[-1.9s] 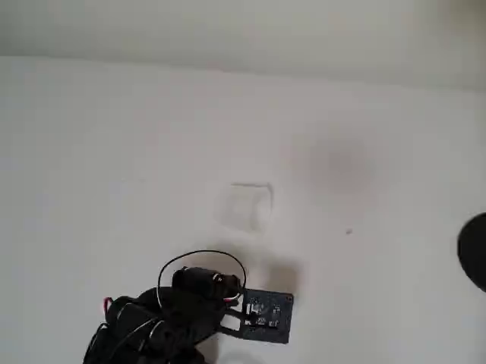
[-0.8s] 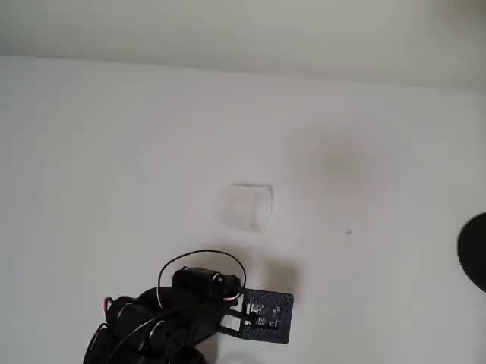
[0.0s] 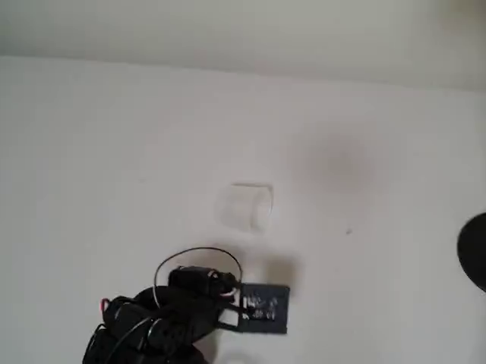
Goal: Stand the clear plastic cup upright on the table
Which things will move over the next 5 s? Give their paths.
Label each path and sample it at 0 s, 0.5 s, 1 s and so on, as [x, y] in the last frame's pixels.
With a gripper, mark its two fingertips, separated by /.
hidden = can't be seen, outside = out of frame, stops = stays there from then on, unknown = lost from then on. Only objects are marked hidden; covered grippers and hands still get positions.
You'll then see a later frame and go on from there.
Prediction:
clear plastic cup: [245, 207] [245, 207] [245, 207] [245, 207] [245, 207] [249, 160] [252, 170] [255, 198] stops
black robot gripper: [233, 299]/[235, 284] [227, 285]/[215, 239] [215, 255]/[203, 178] [232, 244]/[241, 174] [243, 236]/[251, 180] [263, 182]/[236, 138] [276, 181]/[225, 160] [286, 205]/[225, 204] [287, 205]/[220, 206] [283, 189]/[206, 159] [254, 233]/[230, 204]

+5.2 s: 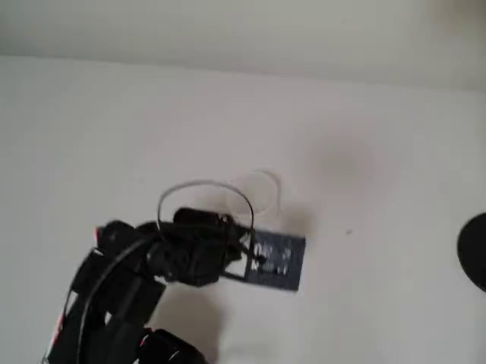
black robot gripper: [239, 257]/[243, 232] [232, 300]/[235, 286] stops

